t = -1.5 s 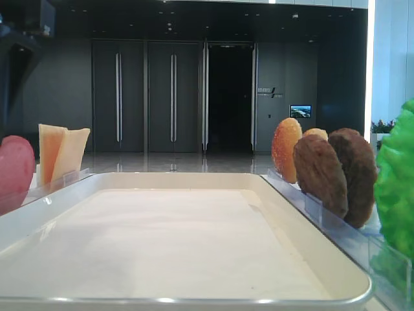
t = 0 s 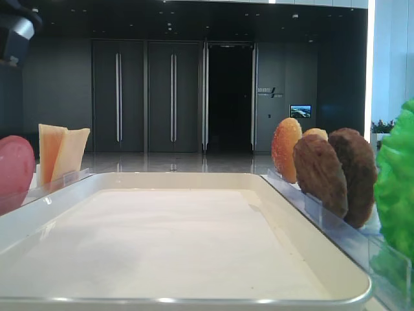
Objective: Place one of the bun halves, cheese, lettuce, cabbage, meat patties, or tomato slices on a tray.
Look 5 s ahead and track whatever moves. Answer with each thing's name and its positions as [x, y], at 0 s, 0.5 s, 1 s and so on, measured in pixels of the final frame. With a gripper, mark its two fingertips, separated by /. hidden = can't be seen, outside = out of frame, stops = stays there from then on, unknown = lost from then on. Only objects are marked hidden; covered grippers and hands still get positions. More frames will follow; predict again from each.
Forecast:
toasted bun half: hidden hidden hidden [37, 102] [112, 123] [155, 169] [163, 195] [163, 205] [158, 214] [151, 225] [145, 240]
black robot gripper: outside outside outside outside [68, 100]/[103, 87] [111, 149]/[143, 133] [122, 177]/[151, 160] [118, 191]/[156, 166] [103, 209]/[162, 168] [87, 223]/[165, 169] [68, 208]/[157, 157]

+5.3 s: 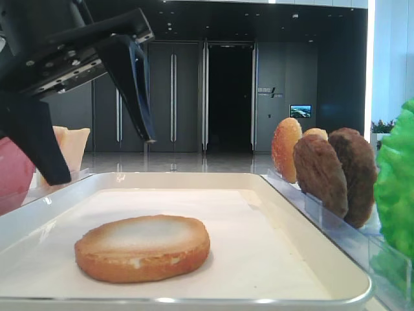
black robot gripper: [60, 182]/[151, 141] [23, 128]/[115, 101] [13, 110]/[97, 86] [0, 91]/[76, 71] outside outside outside outside outside outside outside

